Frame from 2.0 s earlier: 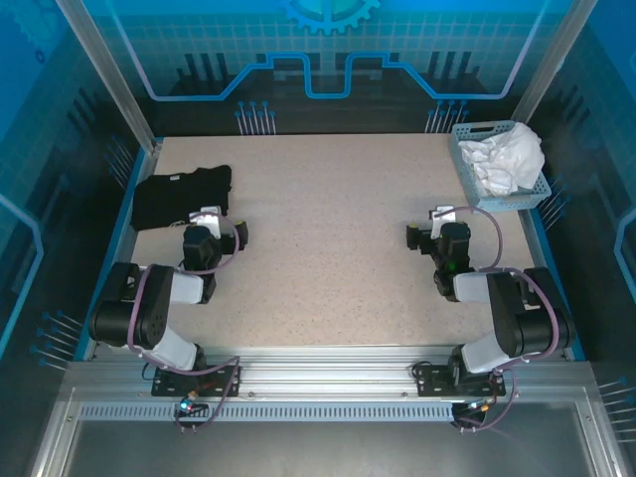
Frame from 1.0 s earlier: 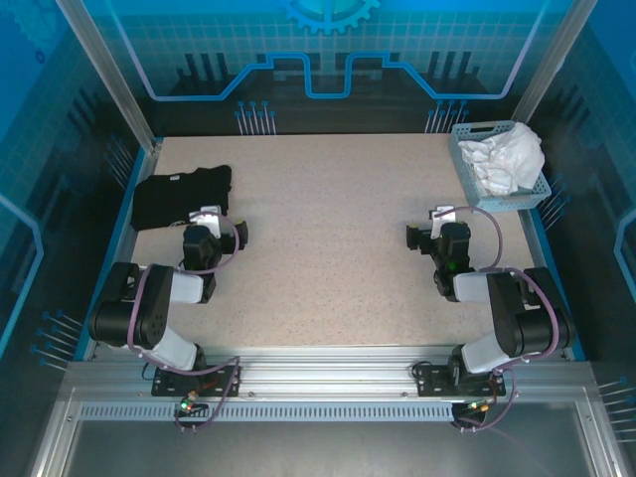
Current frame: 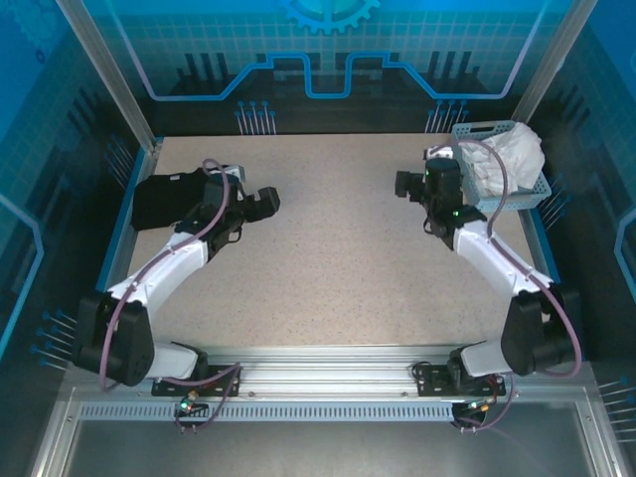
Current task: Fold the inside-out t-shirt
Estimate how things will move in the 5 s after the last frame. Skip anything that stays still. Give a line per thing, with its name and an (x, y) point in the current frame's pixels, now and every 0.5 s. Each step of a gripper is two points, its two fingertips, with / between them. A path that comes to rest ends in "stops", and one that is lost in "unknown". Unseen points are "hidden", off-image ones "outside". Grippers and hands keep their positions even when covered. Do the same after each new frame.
white t-shirt: (505, 159) (505, 159) (505, 159) (504, 160) (503, 161) (501, 159) (495, 145) (465, 139) (351, 209) (327, 241) (326, 241)
robot's left gripper: (239, 204)/(271, 195) (249, 201)/(277, 190) (236, 203)/(256, 185) (232, 195)/(248, 175) (270, 196)/(288, 178) (300, 226)/(322, 214) (301, 232)/(322, 222) (293, 237)/(316, 228) (229, 224)/(256, 212) (263, 261)/(291, 253) (282, 264)/(298, 259)
robot's right gripper: (407, 175)/(444, 178) (463, 175)/(495, 190) (450, 171)/(479, 187) (469, 161)/(492, 178) (480, 157)/(498, 177) (481, 168)/(482, 169) (506, 136)/(506, 137) (478, 126)/(478, 127) (362, 185)/(363, 186) (357, 232)/(381, 234) (355, 249)/(376, 249)

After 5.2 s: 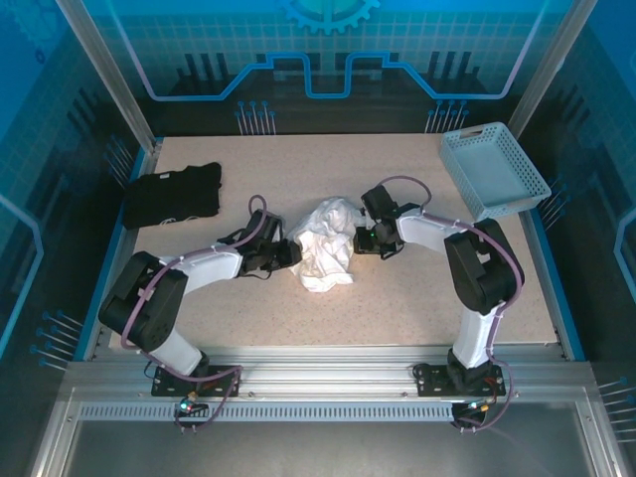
white t-shirt: (326, 241) (334, 200) (334, 198) (327, 222) (320, 246) (312, 243) (303, 236) (304, 234) (308, 228) (315, 213) (313, 243)
robot's left gripper: (290, 258)/(298, 256) (267, 191)/(268, 191) (203, 153)/(203, 153) (215, 165)/(216, 165) (220, 223)/(243, 209) (261, 262)/(286, 255) (297, 271)/(319, 278) (315, 275)/(339, 287) (297, 273)/(323, 279) (314, 247)/(314, 247) (252, 162)/(253, 162)
robot's right gripper: (359, 249)/(367, 249) (385, 172)/(386, 172) (440, 133)/(441, 133) (393, 162)/(394, 162) (375, 188)/(399, 186) (384, 270)/(396, 269) (354, 207)/(354, 207) (317, 189)/(317, 189) (340, 166)/(340, 167) (365, 147)/(365, 147) (412, 110)/(413, 110)

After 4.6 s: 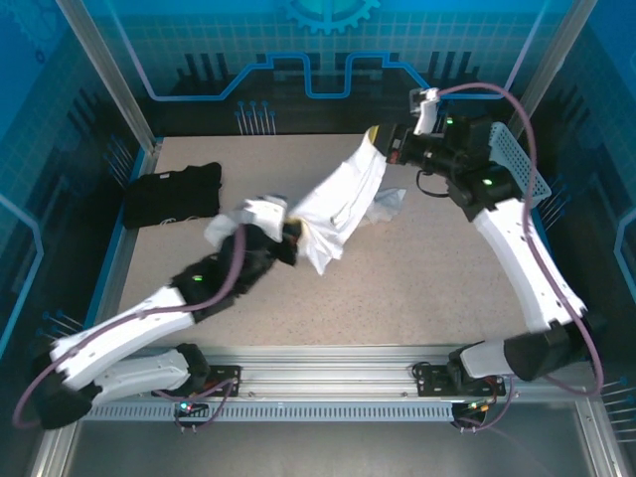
white t-shirt: (318, 208) (312, 252) (310, 279) (310, 284) (310, 283) (314, 249) (309, 193) (299, 228) (297, 240) (302, 219) (309, 193)
robot's left gripper: (298, 219)/(299, 219) (255, 164)/(257, 164) (263, 229)/(286, 231) (312, 235)/(331, 240) (316, 231)/(318, 231) (253, 143)/(254, 143) (178, 111)/(179, 111) (222, 216)/(222, 216) (224, 223)/(224, 223) (225, 223)/(225, 223) (187, 158)/(187, 158)
robot's right gripper: (372, 133)/(372, 133) (401, 120)/(401, 120) (356, 188)/(356, 188) (365, 181)/(365, 181) (370, 179)/(370, 179) (394, 126)/(394, 126) (416, 82)/(416, 82) (339, 207)/(344, 207) (349, 231)/(365, 230) (353, 236)/(356, 236) (404, 132)/(404, 132)

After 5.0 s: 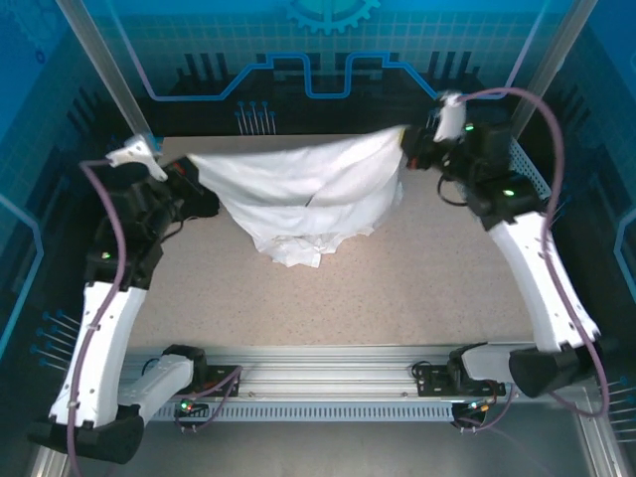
white t-shirt: (309, 193) (300, 185) (307, 181) (296, 95) (301, 131) (310, 202) (314, 217) (315, 217) (318, 215) stops
robot's left gripper: (188, 161)/(188, 160) (138, 105)/(139, 105) (197, 98)/(197, 98) outside (250, 241)/(250, 241) (269, 275)/(289, 278) (327, 261)/(348, 277) (331, 267)/(340, 274) (348, 242)/(348, 242) (349, 210)/(350, 210) (341, 212)/(342, 213)
robot's right gripper: (402, 135)/(403, 135) (446, 98)/(447, 97) (421, 95)/(422, 95) (486, 10)/(486, 10) (417, 194)/(418, 194) (403, 210)/(404, 210) (406, 211)/(407, 211) (416, 212)/(416, 212) (430, 207)/(439, 208) (352, 258)/(369, 245) (327, 255)/(339, 243)

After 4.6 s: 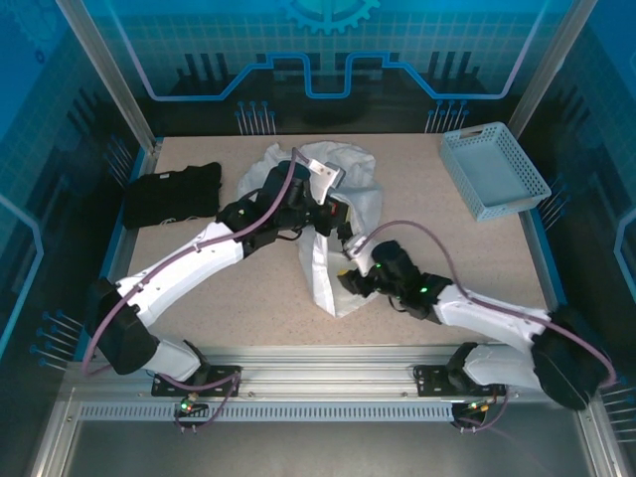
white t-shirt: (323, 212) (322, 213) (322, 215) (321, 217) (315, 209) (311, 209) (298, 209) (299, 217) (313, 227) (329, 238) (333, 233)
robot's left gripper: (348, 209)/(348, 209) (342, 213)/(342, 214) (356, 195)/(356, 195) (349, 171)/(350, 172) (268, 134)/(269, 135) (240, 142)/(241, 142) (232, 134)/(233, 133) (238, 150)/(239, 150) (245, 207)/(246, 206) (252, 241)/(273, 231) (309, 226)/(315, 224)
robot's right gripper: (341, 271)/(354, 258) (327, 246)/(339, 235) (314, 219)/(333, 206) (323, 227)/(346, 213) (333, 232)/(333, 231) (316, 248)/(317, 248) (312, 246)/(313, 246) (309, 237)/(310, 237) (314, 172)/(315, 171) (322, 195)/(323, 194) (327, 201)/(328, 201)

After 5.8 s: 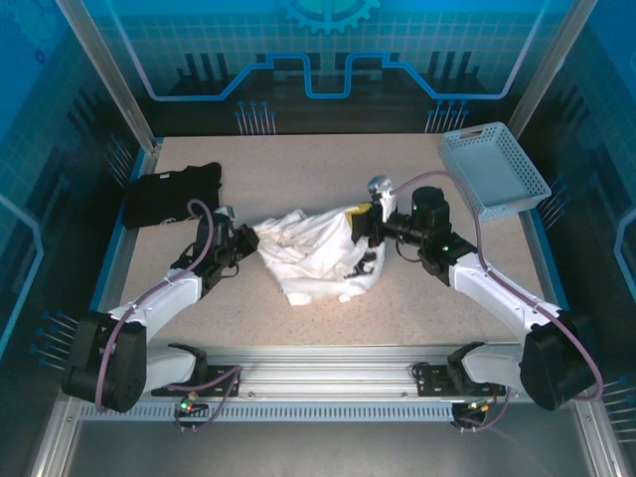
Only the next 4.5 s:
white t-shirt: (320, 251) (317, 263) (315, 263) (320, 249) (343, 219) (360, 211) (337, 243) stops
robot's left gripper: (253, 235)/(254, 235) (238, 253)/(254, 247) (265, 232)/(288, 229) (287, 220)/(288, 220) (266, 130)/(266, 130) (267, 141)/(267, 141) (259, 222)/(259, 222) (256, 222)/(256, 221) (252, 246)/(252, 246) (268, 272)/(293, 275)
robot's right gripper: (347, 212)/(348, 212) (357, 245)/(358, 244) (346, 279)/(346, 278) (350, 274)/(351, 274) (399, 156)/(401, 155) (383, 117)/(385, 115) (339, 247)/(354, 238) (311, 255)/(323, 249) (345, 238)/(345, 237) (355, 269)/(355, 269)

